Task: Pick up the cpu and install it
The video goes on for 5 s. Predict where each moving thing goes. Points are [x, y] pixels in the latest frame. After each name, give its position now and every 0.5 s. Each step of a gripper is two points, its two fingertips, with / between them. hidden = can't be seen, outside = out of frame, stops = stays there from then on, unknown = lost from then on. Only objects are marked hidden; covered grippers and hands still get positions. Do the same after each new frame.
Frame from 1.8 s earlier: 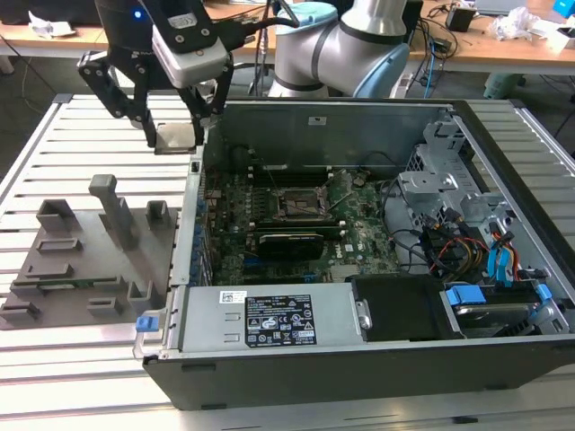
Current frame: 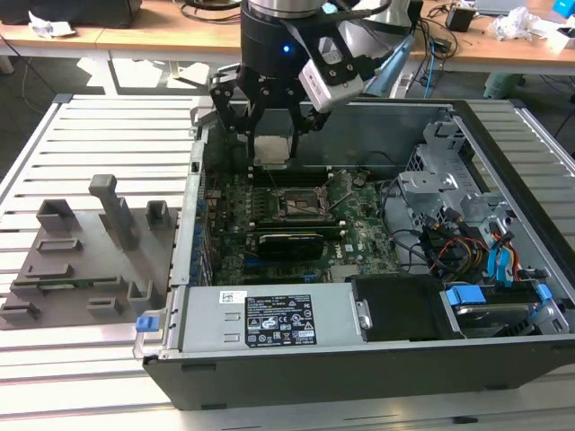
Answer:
silver square CPU: [271, 150] [292, 151] [307, 152] [314, 154] [314, 158] [314, 164] [314, 169] [313, 174] stops
gripper: [287, 154]/[252, 155] [314, 155]/[281, 156] [329, 156]/[297, 157] [328, 158]/[298, 158] [328, 162]/[299, 162] [327, 167]/[299, 168] [326, 173]/[298, 174] [326, 178]/[298, 179] stops

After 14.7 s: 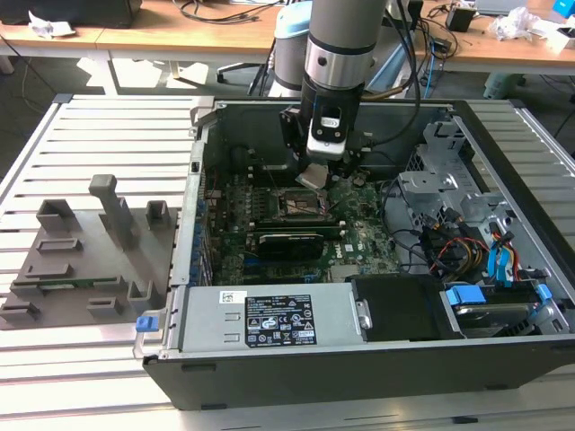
gripper: [327, 187]/[304, 174] [327, 187]/[304, 174] [327, 188]/[305, 174] [327, 189]/[306, 174] [328, 192]/[306, 178] [328, 196]/[307, 182] [327, 197]/[307, 182] stops

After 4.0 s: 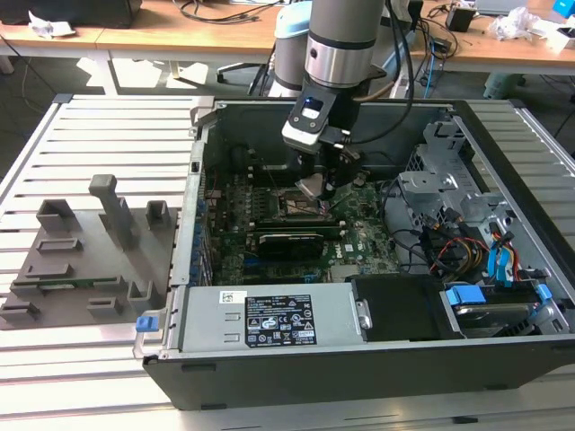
gripper: [325, 198]/[307, 181] [324, 198]/[307, 181] [323, 198]/[308, 181] [322, 198]/[308, 181] [321, 199]/[308, 181] [319, 199]/[308, 181] [317, 199]/[309, 180] stops

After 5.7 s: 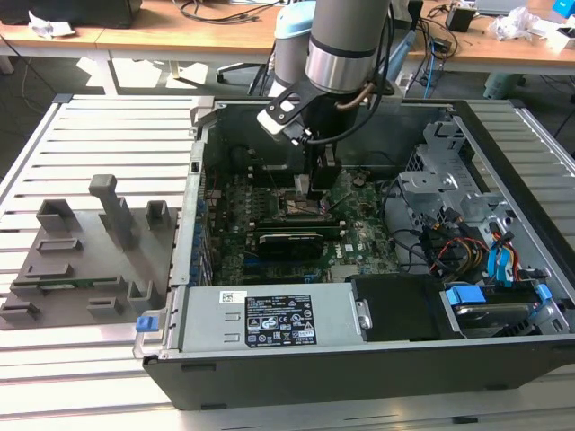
silver square CPU: [310, 185] [310, 185] [310, 186] [309, 188] [308, 190] [308, 191] [305, 193] [304, 195] [303, 197] [302, 199] [301, 202]
gripper: [313, 198]/[309, 179] [313, 199]/[309, 179] [313, 200]/[308, 180] [312, 201]/[308, 182] [312, 203]/[308, 183] [312, 204]/[308, 184] [310, 203]/[306, 184] [303, 210]/[300, 192] stops

